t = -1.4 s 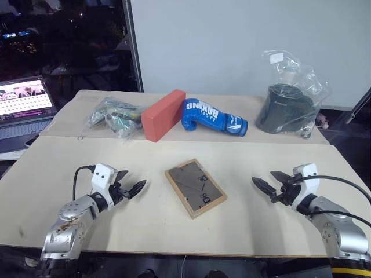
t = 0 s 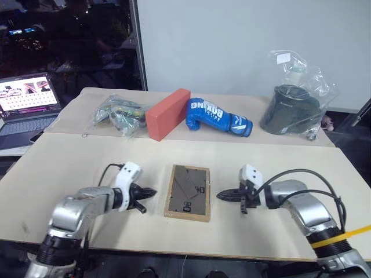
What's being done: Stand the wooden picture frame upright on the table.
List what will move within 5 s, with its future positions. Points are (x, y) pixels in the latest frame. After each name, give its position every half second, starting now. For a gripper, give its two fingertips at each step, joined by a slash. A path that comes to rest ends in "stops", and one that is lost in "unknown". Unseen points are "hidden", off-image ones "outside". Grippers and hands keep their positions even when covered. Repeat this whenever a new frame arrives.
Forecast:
wooden picture frame: (188, 193) (191, 192) (194, 192) (196, 193) (189, 181) (196, 180) (196, 178) (190, 180) (192, 176) (192, 179) (189, 181)
left gripper: (157, 191)/(154, 193) (164, 196)/(160, 199) (182, 197)/(176, 202) (189, 202)/(185, 205) (182, 193)/(180, 194) (187, 192)/(184, 194) (187, 191)/(184, 192) (179, 192)/(177, 193) (179, 186)/(176, 188) (177, 189)/(174, 192) (168, 186)/(165, 189)
right gripper: (216, 196)/(219, 196) (218, 192)/(221, 192) (214, 192)/(217, 193) (213, 192)/(216, 192) (228, 182)/(231, 178) (206, 182)/(210, 166) (196, 194)/(200, 170) (216, 185)/(220, 163) (219, 149)/(215, 164) (204, 148)/(206, 160) (201, 155)/(204, 160)

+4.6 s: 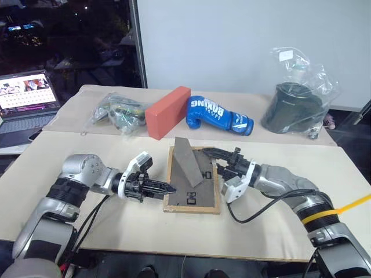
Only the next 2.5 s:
wooden picture frame: (192, 180) (188, 182) (196, 171) (203, 160) (208, 153) (210, 153)
left gripper: (176, 191)/(174, 193) (166, 185)/(162, 188) (164, 178)/(157, 173) (162, 170)/(152, 158) (161, 164)/(150, 147) (158, 167)/(147, 151)
right gripper: (201, 150)/(204, 159) (201, 156)/(203, 160) (201, 162)/(203, 164) (200, 167)/(203, 167) (197, 175)/(200, 173) (209, 187)/(221, 183)

